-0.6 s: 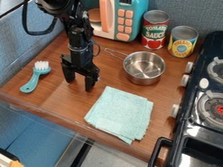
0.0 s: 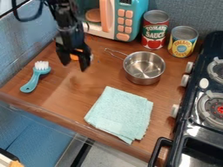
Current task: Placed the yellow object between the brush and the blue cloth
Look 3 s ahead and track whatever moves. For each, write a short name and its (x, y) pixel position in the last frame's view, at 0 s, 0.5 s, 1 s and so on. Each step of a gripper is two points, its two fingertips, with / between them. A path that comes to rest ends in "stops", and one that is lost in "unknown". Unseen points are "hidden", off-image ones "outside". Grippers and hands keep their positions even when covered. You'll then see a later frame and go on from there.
yellow-orange toy food: (77, 51) (77, 51) (77, 52) (77, 50) (76, 53) (71, 80) (65, 93)
black robot gripper: (65, 65)/(83, 71) (65, 50)/(83, 55) (71, 54)/(85, 58) (70, 51)/(84, 55) (70, 54)/(84, 58) (65, 81)/(80, 86) (58, 92)/(74, 99)

